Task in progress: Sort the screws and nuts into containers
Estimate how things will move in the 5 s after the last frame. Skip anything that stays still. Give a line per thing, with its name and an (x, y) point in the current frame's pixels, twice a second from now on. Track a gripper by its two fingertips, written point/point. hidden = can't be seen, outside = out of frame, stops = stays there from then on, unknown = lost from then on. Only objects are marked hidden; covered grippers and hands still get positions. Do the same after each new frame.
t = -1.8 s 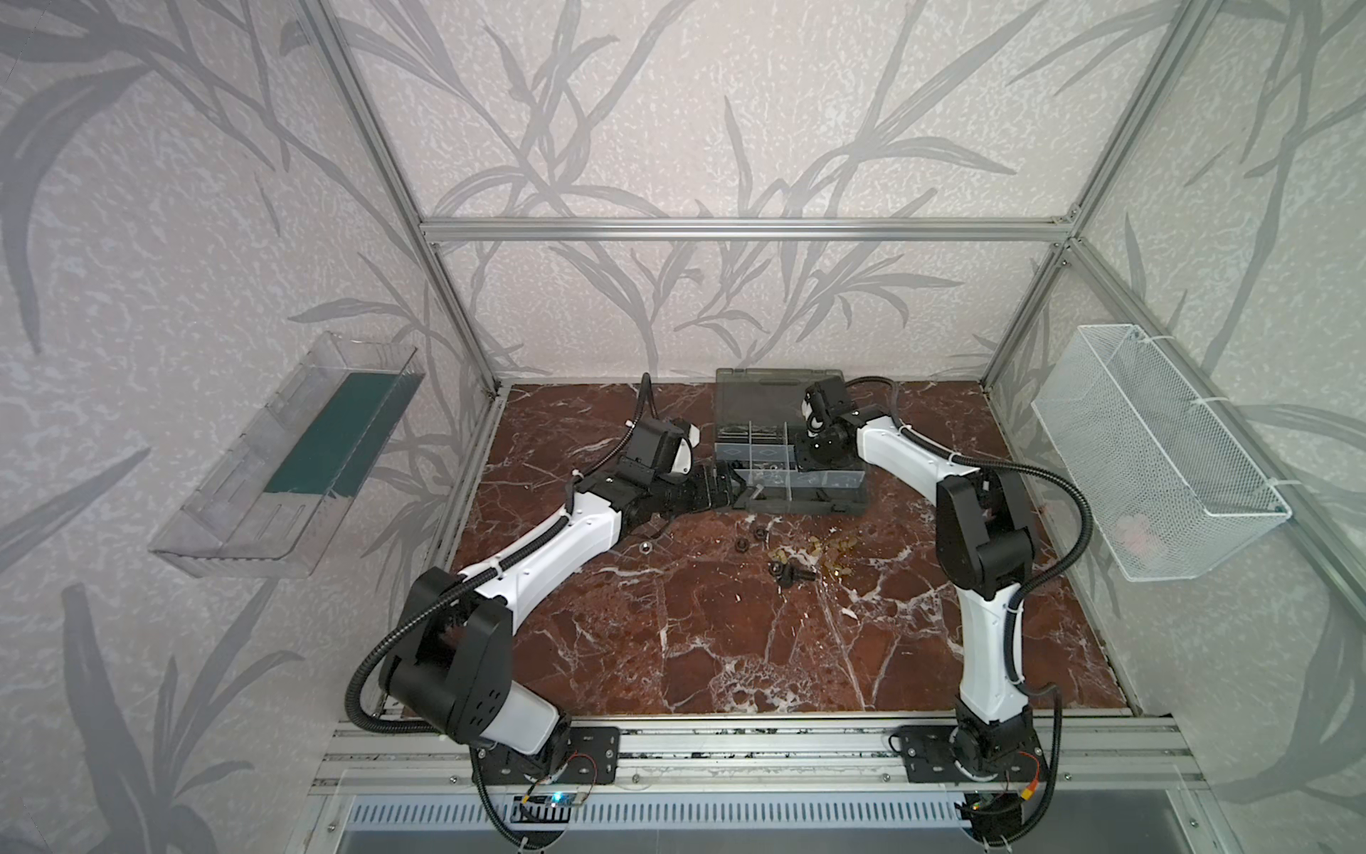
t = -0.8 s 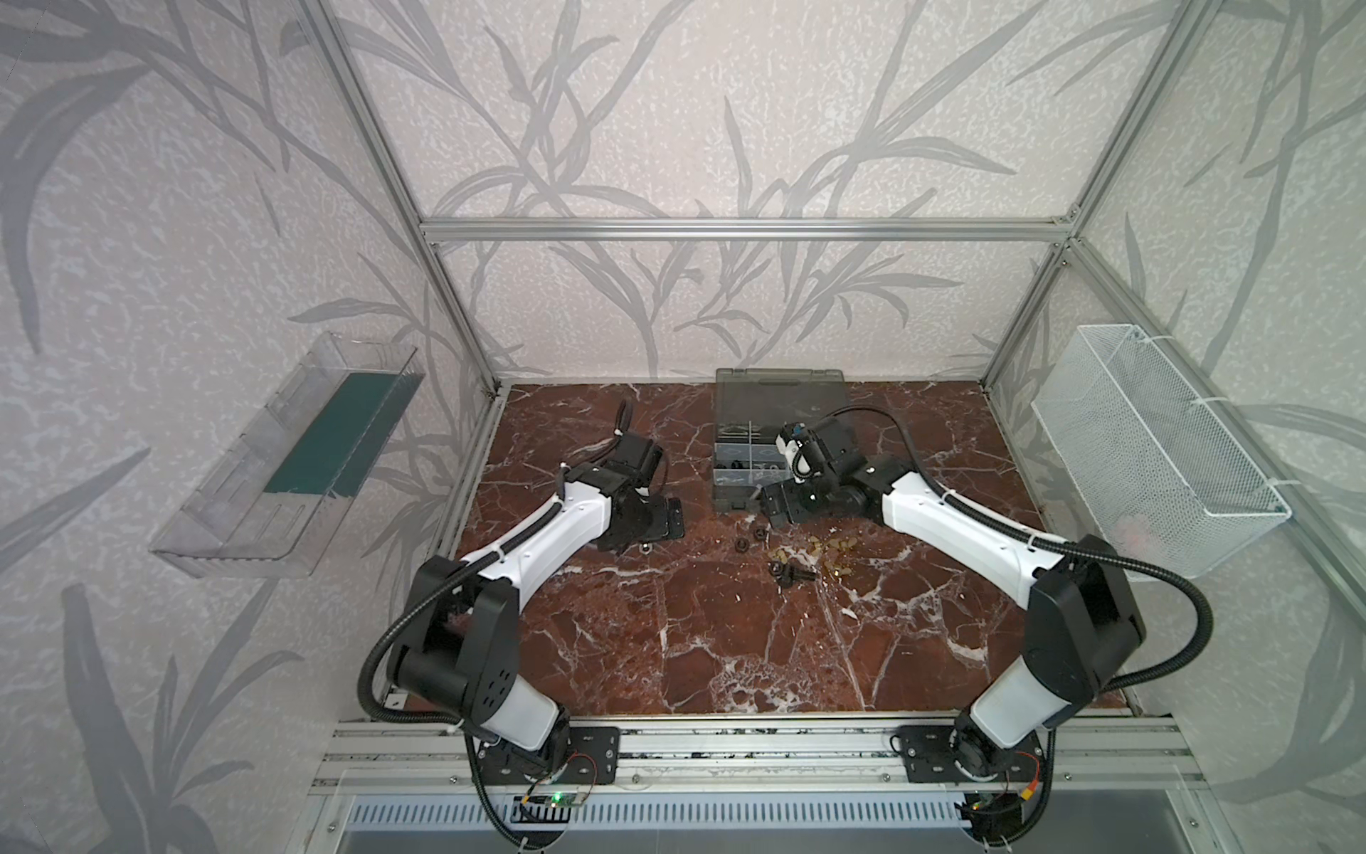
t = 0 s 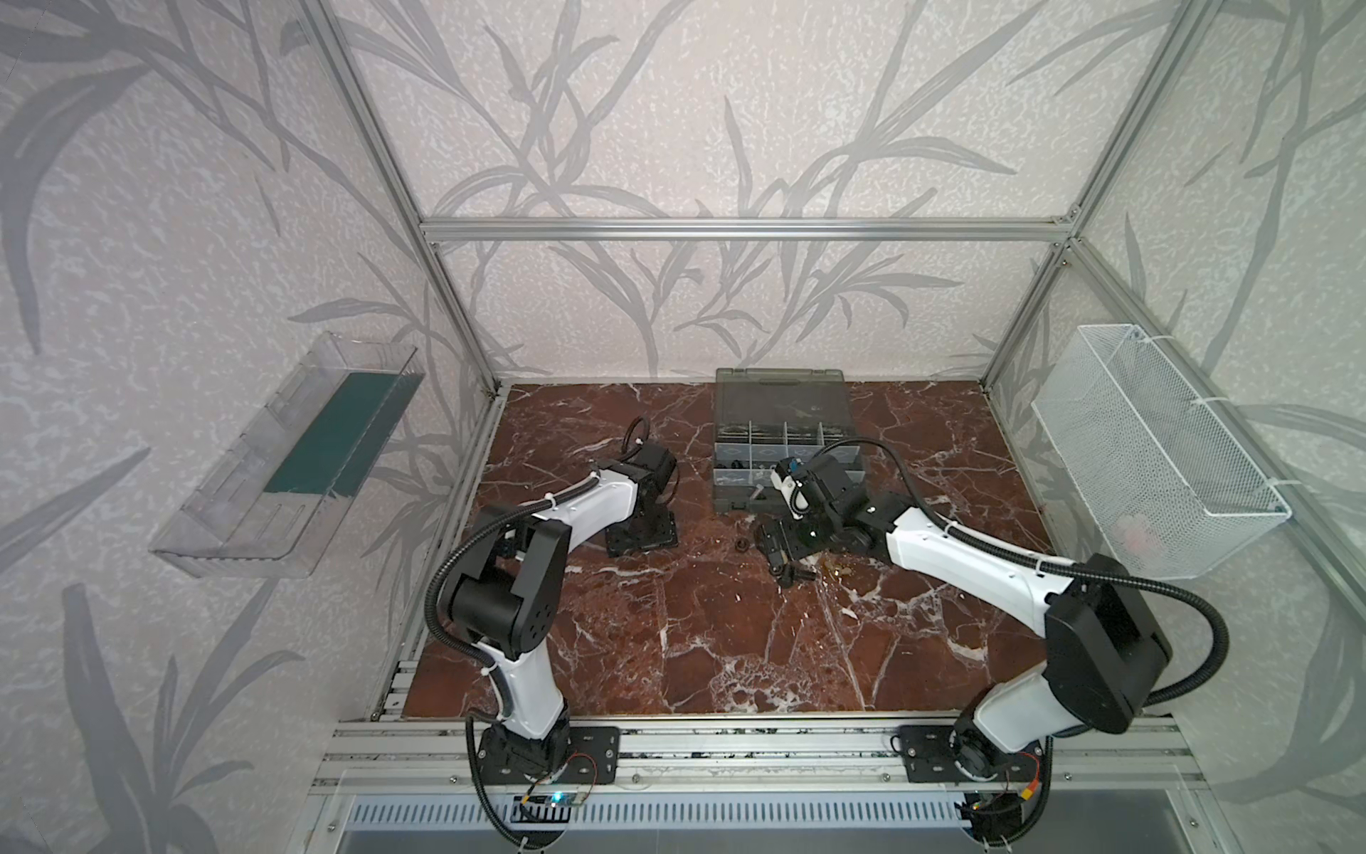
left gripper: (672, 544)/(670, 525) (664, 544)/(664, 532) (662, 544)/(662, 534) (662, 544)/(662, 534) (679, 526)/(679, 516) (724, 484)/(726, 476) (779, 461)/(781, 453) (802, 462)/(804, 453) (806, 465)/(809, 455) (812, 464)/(814, 450) (794, 484)/(797, 465)
right gripper: (775, 568)/(758, 534) (771, 572)/(756, 538) (768, 572)/(753, 538) (768, 568)/(753, 534) (783, 554)/(771, 520) (816, 529)/(810, 497) (839, 524)/(836, 492) (850, 530)/(848, 498) (855, 532)/(853, 498) (858, 532)/(855, 497) (841, 547)/(837, 515)

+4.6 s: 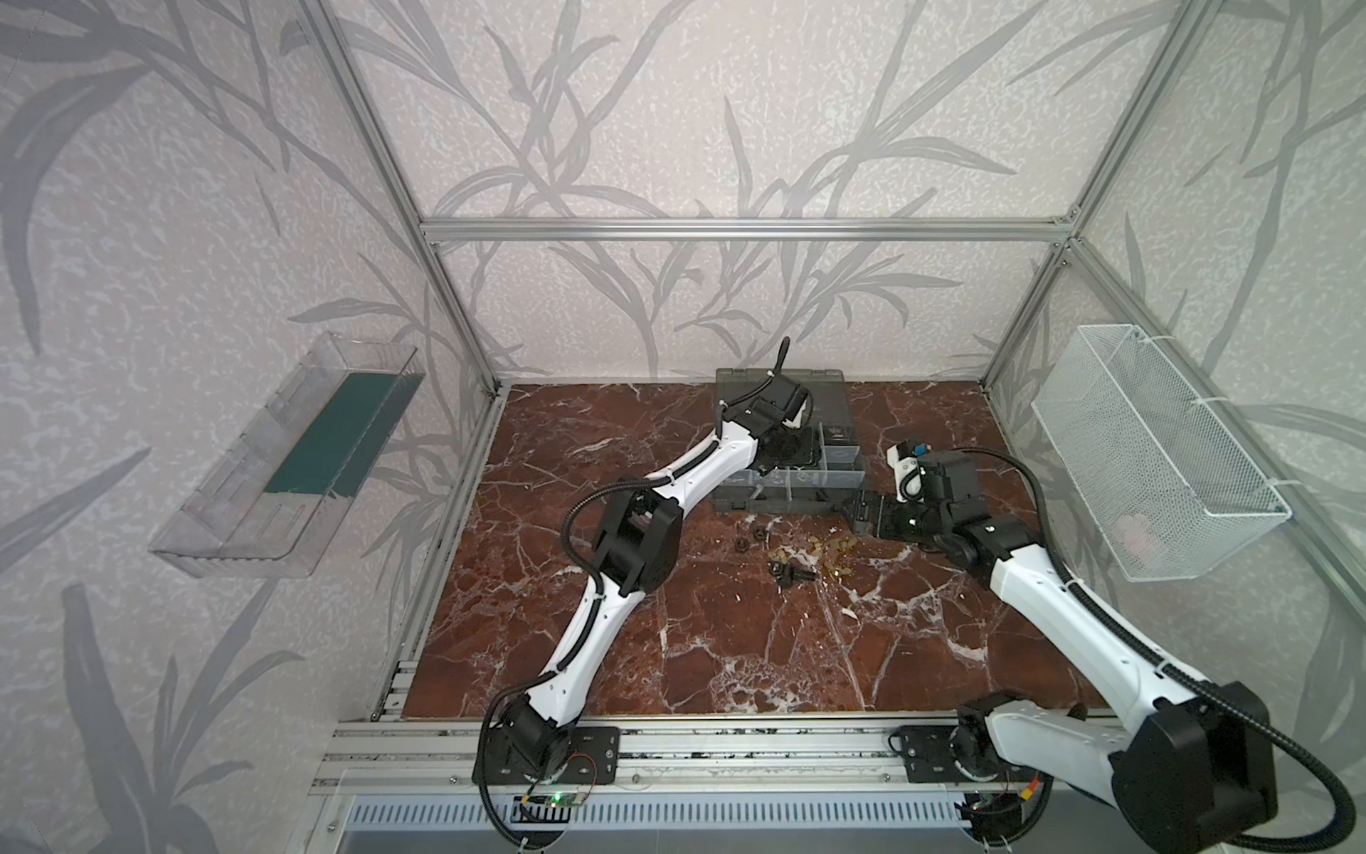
left gripper: (813, 463)/(815, 448) (790, 489)/(793, 469) (766, 515)/(770, 490) (743, 540)/(747, 510) (741, 540)/(745, 508) (741, 540)/(745, 508) (743, 532)/(749, 500) (751, 520)/(758, 486) (762, 508)/(768, 475) stops
right gripper: (858, 532)/(856, 497) (837, 551)/(832, 520) (815, 570)/(809, 542) (794, 589)/(785, 564) (798, 587)/(790, 568) (798, 585)/(792, 570) (801, 538)/(796, 523) (824, 493)/(820, 478) (846, 486)/(843, 471) (830, 498)/(828, 482) (828, 499)/(826, 479)

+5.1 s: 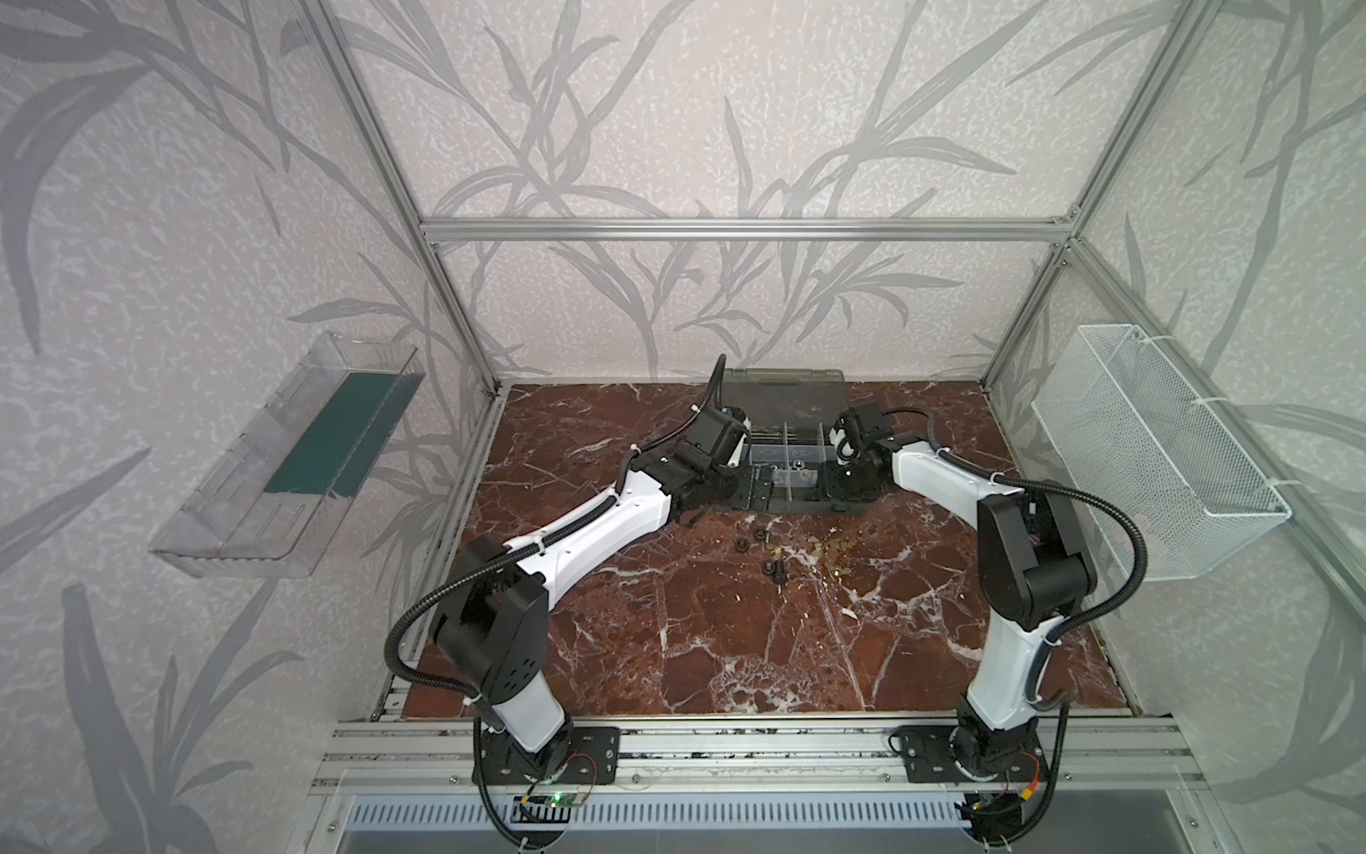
black bolt: (779, 572) (779, 572) (779, 572) hidden hidden hidden hidden hidden hidden hidden (817, 572)
left gripper: (766, 508)/(773, 474) (760, 515)/(766, 483) (771, 544)/(777, 515) (813, 591)/(822, 562) (805, 587)/(813, 559) (803, 583)/(809, 562) (799, 581)/(805, 565) (798, 581)/(804, 566) (799, 570)/(805, 557) (811, 522)/(815, 509) (809, 493)/(813, 480)
right gripper: (828, 500)/(826, 478) (832, 483)/(830, 455) (843, 521)/(841, 489) (860, 549)/(858, 515) (864, 549)/(862, 515) (869, 547)/(867, 512) (870, 550)/(868, 516) (870, 549)/(868, 515) (869, 548)/(867, 514) (870, 542)/(868, 508) (864, 529)/(862, 495)

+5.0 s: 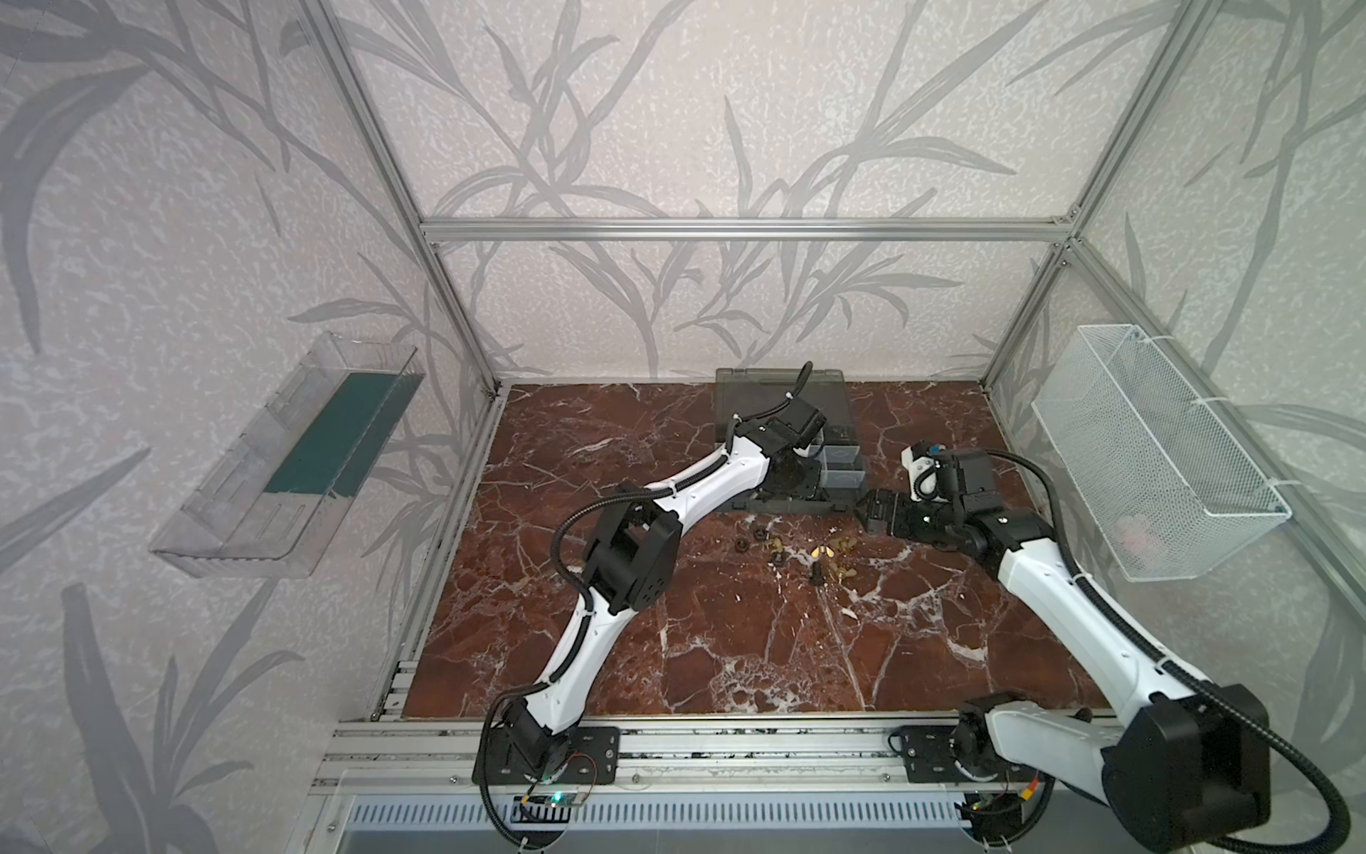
left gripper: (809, 493)/(813, 480) (807, 489)/(811, 474) (790, 503)/(795, 473) (781, 515)/(785, 481) (777, 525)/(781, 493) (775, 527)/(779, 493) (771, 523)/(775, 489) (766, 511)/(771, 476) stops
right gripper: (864, 529)/(862, 495) (854, 542)/(852, 508) (828, 580)/(822, 548) (817, 595)/(809, 569) (813, 591)/(805, 570) (815, 594)/(809, 579) (817, 596)/(811, 581) (826, 551)/(822, 536) (835, 507)/(832, 492) (838, 491)/(836, 472) (837, 493)/(834, 470)

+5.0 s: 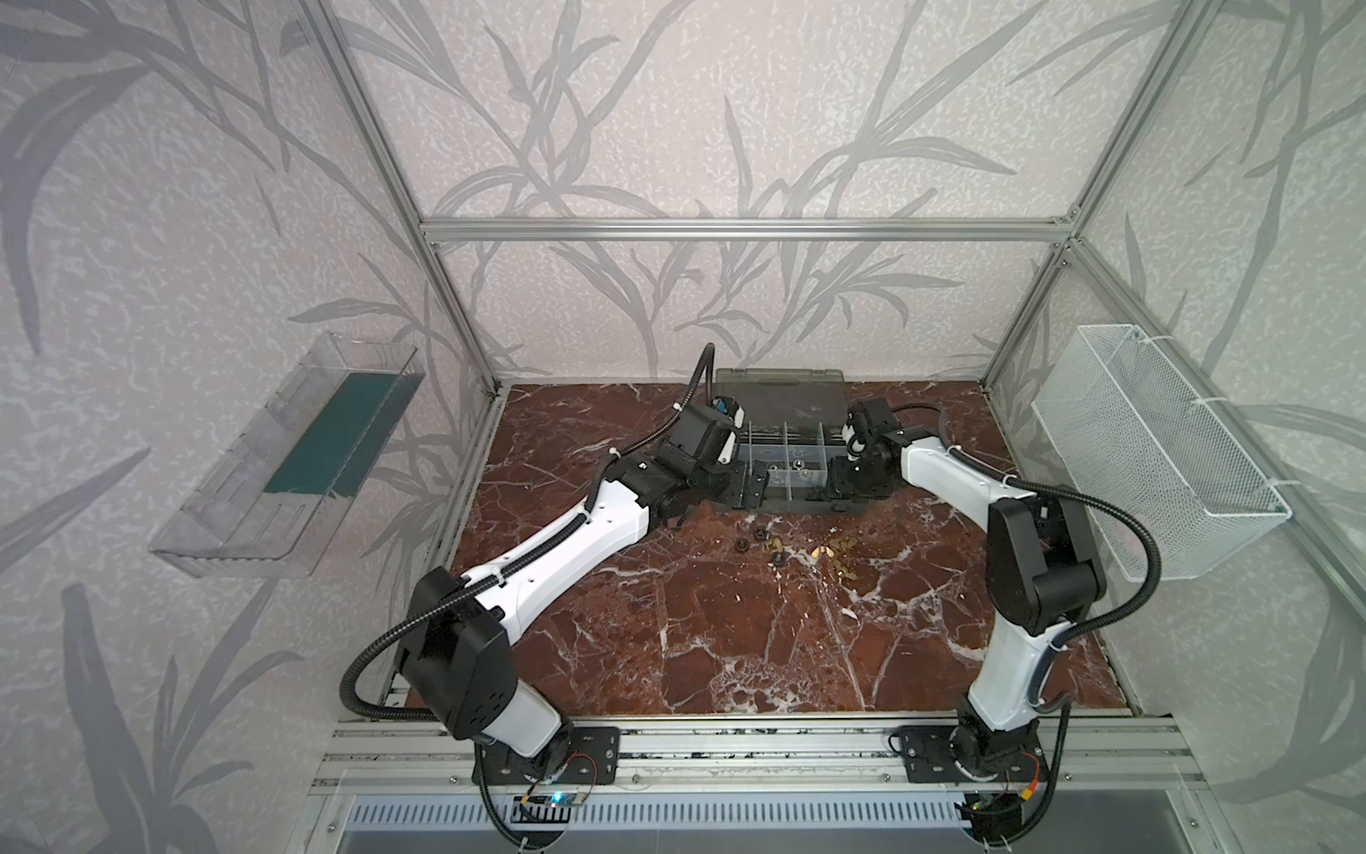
left gripper: (760, 506)/(766, 472) (756, 527)/(762, 494) (758, 549)/(764, 521) (758, 544)/(762, 523) (757, 551)/(762, 530) (753, 553)/(760, 538) (755, 554)/(761, 543) (759, 556)/(766, 546) (760, 541)/(766, 530) (772, 480)/(777, 469) (764, 460)/(768, 450)
right gripper: (837, 493)/(834, 470) (835, 497)/(833, 465) (830, 525)/(828, 493) (826, 536)/(824, 502) (826, 536)/(824, 502) (826, 536)/(824, 502) (826, 538)/(824, 504) (826, 540)/(824, 506) (827, 537)/(825, 503) (824, 520)/(822, 486) (817, 515)/(815, 482)

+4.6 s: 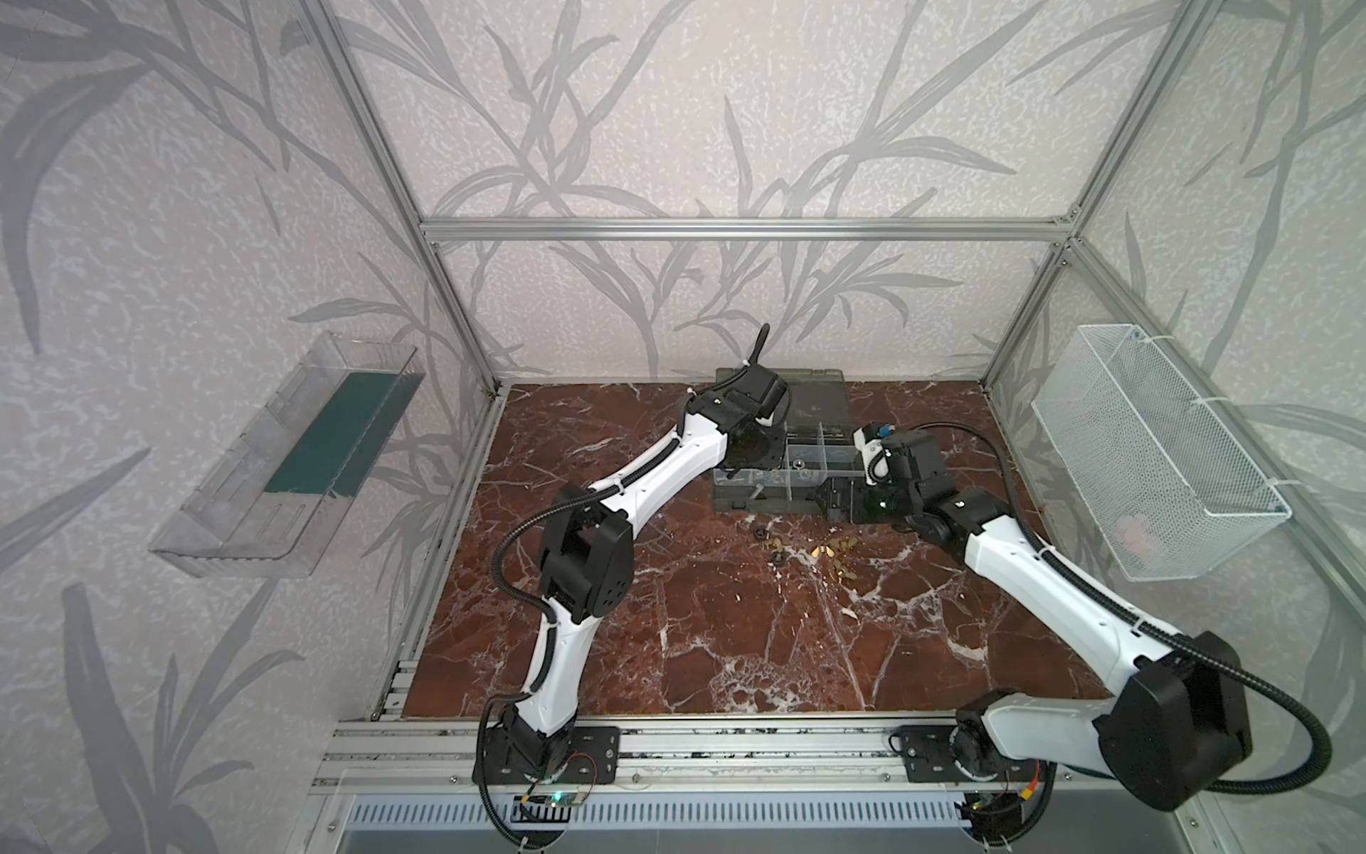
left gripper: (775, 468)/(779, 457) (761, 458)/(766, 448) (748, 448)/(752, 439) (743, 444)/(750, 432) (750, 434)/(754, 414) (758, 423)/(761, 395) (764, 460)/(767, 430) (771, 489)/(773, 459) stops
right gripper: (824, 517)/(822, 483) (815, 515)/(813, 482) (806, 513)/(804, 481) (803, 512)/(800, 480) (807, 519)/(805, 487) (821, 540)/(818, 509) (834, 573)/(830, 545) (836, 586)/(832, 563) (832, 579)/(828, 561) stops

